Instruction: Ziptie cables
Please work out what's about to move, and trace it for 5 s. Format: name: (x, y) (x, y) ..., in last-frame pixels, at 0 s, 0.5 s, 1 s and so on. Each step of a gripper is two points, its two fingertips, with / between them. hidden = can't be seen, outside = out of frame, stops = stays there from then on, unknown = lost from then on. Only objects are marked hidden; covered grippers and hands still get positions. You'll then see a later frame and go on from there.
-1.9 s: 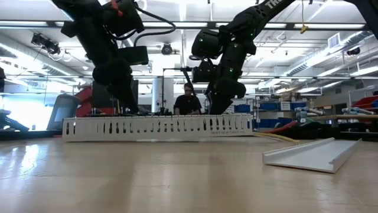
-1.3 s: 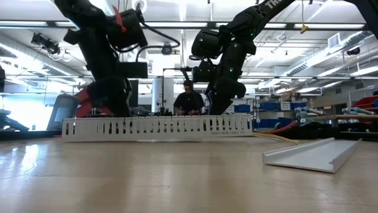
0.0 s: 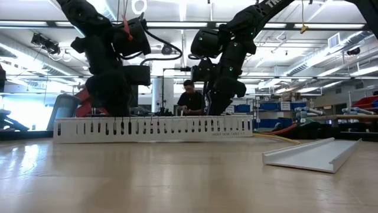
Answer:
white slotted cable tray: (153, 129) (154, 128) (154, 128) (155, 128) (155, 130) (155, 131) (155, 131) (155, 131) (155, 131) (150, 131) (146, 131)
black power strip: (151, 130) (151, 130) (151, 130) (153, 130) (152, 133) (152, 134) (152, 134) (152, 134) (152, 134) (148, 135) (143, 136)
yellow cable: (271, 137) (259, 135) (250, 134) (247, 134) (244, 138) (243, 139) (243, 139) (243, 139) (243, 139) (240, 139) (226, 137)
red cable: (277, 130) (260, 127) hidden hidden hidden hidden hidden hidden hidden hidden (80, 135)
black cable tie: (204, 92) (203, 95) (183, 98) (178, 97) (178, 99) (176, 98) (175, 100) (175, 100) (175, 101) (187, 101) (173, 112)
robot's left gripper: (128, 133)/(128, 133) (101, 139)/(101, 139) (87, 139)/(87, 139) (105, 121)/(105, 121) (112, 115)/(112, 115) (114, 114)/(114, 114) (113, 109)/(113, 109) (111, 106)/(111, 107) (113, 104)/(113, 105) (98, 136)/(98, 136) (116, 127)/(116, 127)
robot's right gripper: (207, 123)/(207, 123) (207, 123)/(207, 123) (207, 123)/(207, 123) (207, 123)/(207, 123) (206, 123)/(205, 123) (228, 97)/(227, 97) (291, 95)/(290, 96) (266, 115)/(268, 117) (224, 129)/(224, 129) (224, 136)/(224, 136) (214, 128)/(214, 128)

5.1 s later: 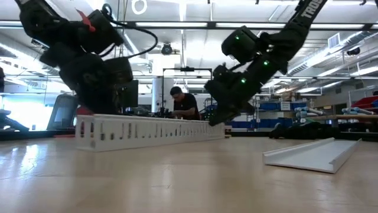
white slotted cable tray: (145, 131) (199, 129) (208, 131) (205, 134) (205, 134) (205, 134) (203, 133) (199, 133) (195, 133) stops
white tray cover: (315, 154) (315, 154) (315, 154) (315, 154) (315, 154) (315, 154) (306, 153) (302, 142) (298, 120) (281, 102) (262, 112)
black power strip: (142, 136) hidden hidden (227, 138) (227, 138) (227, 138) (226, 138) (222, 138) (219, 137) stops
yellow cable: (223, 136) (125, 135) (105, 135) stops
red cable: (80, 135) (87, 134) stops
black cable tie: (168, 115) hidden hidden (190, 117) (190, 117) (190, 117) (189, 117) (187, 117) (184, 118) (184, 118) (188, 122)
robot's left gripper: (123, 130)/(123, 130) (177, 141)/(177, 141) (190, 135)/(190, 135) (168, 115)/(168, 115) (130, 132)/(130, 132) (122, 140)/(122, 140) (125, 134)/(125, 134) (121, 130)/(121, 130) (120, 130)/(120, 129) (114, 134)/(114, 134) (103, 145)/(103, 145)
robot's right gripper: (209, 124)/(209, 124) (175, 133)/(175, 133) (173, 129)/(173, 129) (197, 98)/(197, 98) (286, 92)/(286, 92) (336, 114)/(333, 115) (370, 156)/(352, 153) (372, 154)/(372, 154) (346, 99)/(346, 99) (227, 63)/(227, 63) (199, 95)/(199, 95)

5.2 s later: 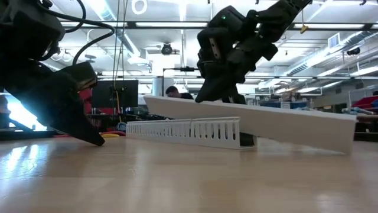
white tray cover: (254, 123) (248, 126) (248, 126) (248, 126) (248, 126) (248, 126) (245, 119) (253, 98) (302, 107) (316, 121) (315, 131)
black power strip: (219, 137) (219, 137) (219, 137) (219, 137) (219, 137) (219, 137) (217, 137) (211, 138) stops
black cable tie: (190, 124) (190, 124) (190, 124) (190, 124) (190, 124) (190, 124) (188, 124) (180, 122) stops
robot's left gripper: (102, 144)/(102, 144) (101, 144)/(101, 144) (109, 143)/(109, 143) (118, 134)/(118, 134) (115, 133)/(115, 133) stops
robot's right gripper: (197, 100)/(198, 101) (195, 93)/(198, 99) (237, 70)/(237, 70) (349, 92)/(349, 92) outside outside/(373, 136) (310, 135)/(310, 134) (322, 98)/(322, 98) outside outside outside

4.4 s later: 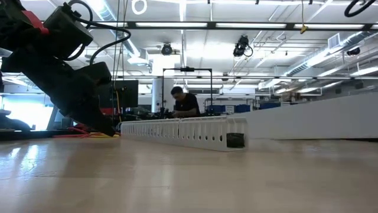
white tray cover: (316, 120) (315, 129) (314, 139) (313, 146) (313, 146) (313, 146) (313, 146) (293, 122) (273, 98) (278, 145) (274, 144)
robot's left gripper: (113, 134)/(113, 134) (114, 133)/(114, 133) (114, 133)/(114, 133) (116, 131)/(116, 131) (117, 131)/(117, 131) (118, 130)/(118, 130) (121, 126)/(121, 126) (121, 127)/(121, 127) (120, 127)/(120, 127) (112, 112)/(112, 112) (110, 111)/(110, 111)
robot's right gripper: outside outside outside (374, 35)/(374, 35) (361, 72)/(361, 72) (375, 126)/(375, 126) (327, 139)/(328, 139) (313, 147)/(313, 147) (278, 90)/(278, 90) (236, 42)/(237, 42) (268, 105)/(268, 105)

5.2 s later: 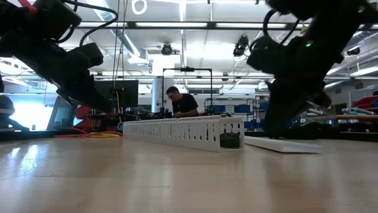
white tray cover: (273, 144) (273, 144) (274, 144) (277, 143) (244, 99) (219, 109) (220, 123) (221, 125) (221, 125) (223, 125) (228, 125)
robot's left gripper: (110, 111)/(110, 111) (109, 113)/(109, 113) (107, 114)/(107, 114) (107, 115)/(107, 115) (106, 116)/(106, 116) (106, 115)/(106, 115) (105, 116)/(105, 116) (105, 116)/(105, 116) (106, 116)/(106, 116) (107, 113)/(107, 113) (114, 128)/(114, 128)
robot's right gripper: (264, 130)/(264, 130) (239, 125)/(240, 126) (237, 130)/(243, 131) (246, 151)/(246, 151) (223, 89)/(223, 89) (181, 65)/(181, 65) (180, 74)/(180, 74) (214, 88)/(214, 88) (260, 70)/(260, 70) (304, 97)/(301, 102) (363, 171)/(352, 173)

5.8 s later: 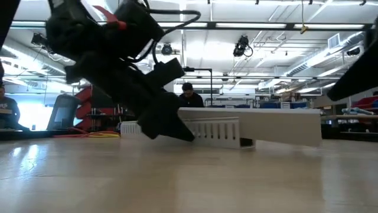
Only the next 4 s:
white tray cover: (236, 124) (236, 124) (234, 123) (241, 110) (268, 95) (284, 107) (300, 120) (305, 127) (303, 129)
robot's left gripper: (192, 138)/(192, 138) (193, 140)/(193, 140) (193, 140)/(193, 140) (193, 140)/(193, 140) (185, 126)/(185, 126) (174, 126)/(174, 126) (170, 120)/(170, 120) stops
robot's right gripper: (334, 97)/(333, 98) (310, 106)/(310, 104) (282, 125)/(282, 123) (275, 123)/(275, 123) (327, 100)/(328, 100) (331, 127)/(331, 128) (321, 129)/(323, 132) (318, 128)/(323, 139) (326, 130)/(328, 138)

